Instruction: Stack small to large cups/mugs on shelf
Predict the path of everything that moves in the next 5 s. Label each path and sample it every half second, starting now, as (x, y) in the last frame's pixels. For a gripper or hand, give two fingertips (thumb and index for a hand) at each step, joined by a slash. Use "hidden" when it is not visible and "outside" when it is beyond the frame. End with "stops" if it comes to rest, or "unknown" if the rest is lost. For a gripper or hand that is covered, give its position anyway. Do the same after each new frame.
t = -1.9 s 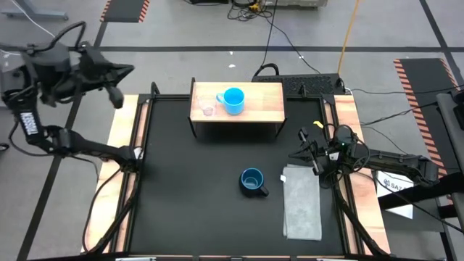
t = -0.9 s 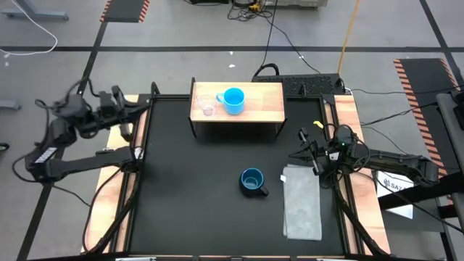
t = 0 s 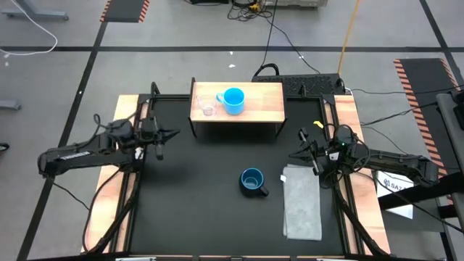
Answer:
left gripper: (181, 130)/(181, 131) (181, 134)/(181, 136) (182, 139)/(182, 140) (183, 141)/(183, 142) (183, 141)/(183, 143) stops
right gripper: (289, 154)/(289, 157) (289, 154)/(289, 157) (289, 154)/(289, 157) (289, 154)/(289, 157) (289, 142)/(286, 147) (282, 142)/(280, 149) (272, 146)/(273, 155) (264, 150)/(266, 161) (260, 156)/(264, 165) (257, 162)/(261, 170) (254, 163)/(260, 174)

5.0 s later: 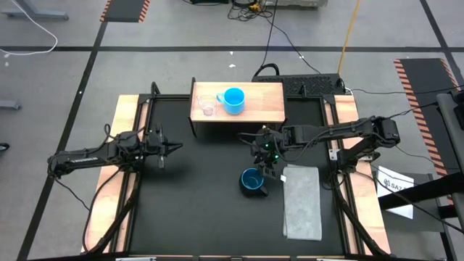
dark mug with blue interior: (252, 183) (252, 183) (252, 183) (254, 184) (253, 184) (254, 175) (269, 169) (280, 165) (278, 165) (274, 151) (272, 141)
right gripper: (254, 163)/(260, 174) (254, 167)/(260, 178) (253, 167)/(258, 179) (252, 169)/(256, 176) (251, 167)/(254, 173) (251, 158)/(255, 163) (269, 153)/(272, 157) (282, 148)/(285, 152) (281, 148)/(284, 153) (278, 136)/(281, 141) (277, 126)/(280, 131)

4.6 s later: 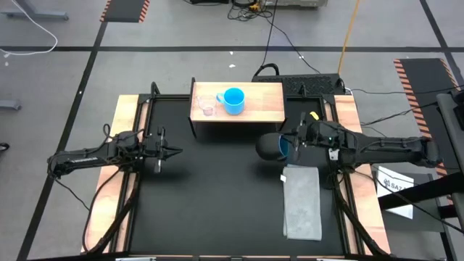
dark mug with blue interior: (273, 147) (272, 139) (271, 131) (271, 120) (273, 103) (276, 89) (275, 85) (272, 85) (273, 93) (266, 95) (265, 88)
right gripper: (277, 133)/(280, 138) (277, 124)/(280, 129) (277, 116)/(280, 121) (278, 104)/(281, 109) (280, 88)/(282, 93) (280, 74)/(283, 79) (277, 70)/(281, 75) (273, 72)/(278, 76) (274, 80)/(278, 85) (266, 83)/(270, 87) (264, 76)/(269, 80)
human hand: outside outside outside outside outside outside outside (320, 258)/(319, 245) (317, 260)/(315, 250) (306, 260)/(300, 250) (302, 257)/(295, 242)

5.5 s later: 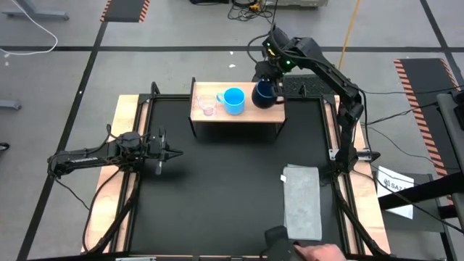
dark mug with blue interior: (265, 94) (266, 97) (263, 99) stops
right gripper: (264, 83)/(269, 86) (265, 86)/(270, 89) (262, 88)/(268, 91) (262, 88)/(268, 91) (260, 90)/(265, 94) (259, 90)/(264, 94) (259, 90)/(264, 94) (258, 91)/(264, 95) (257, 92)/(263, 96) (254, 95)/(263, 99) (258, 89)/(267, 94)
human hand: (302, 259)/(294, 246) (301, 260)/(294, 248) (297, 260)/(288, 249) (295, 260)/(287, 249) (292, 260)/(285, 252) (290, 260)/(283, 250) (290, 260)/(283, 250) (289, 260)/(282, 251) (287, 260)/(280, 252) (287, 260)/(281, 249) (289, 260)/(285, 249)

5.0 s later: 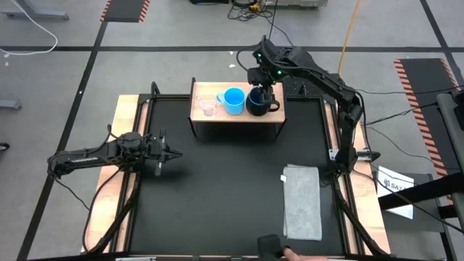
right gripper: (258, 89)/(267, 94) (260, 88)/(269, 94) (260, 88)/(269, 94) (264, 77)/(281, 86) (272, 100)/(280, 101) (274, 107)/(280, 108) (275, 115)/(279, 116) (283, 125)/(285, 127) (290, 136)/(291, 137) (289, 142)/(290, 144) (287, 143)/(287, 145)

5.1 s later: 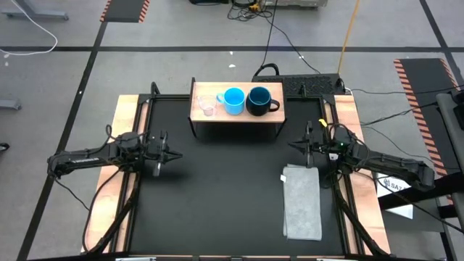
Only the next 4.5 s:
right gripper: (287, 143)/(287, 144) (284, 144)/(284, 145) (284, 156)/(284, 157) (283, 165)/(284, 167) (283, 165)/(284, 167) (286, 167)/(287, 169) (285, 164)/(286, 166) stops

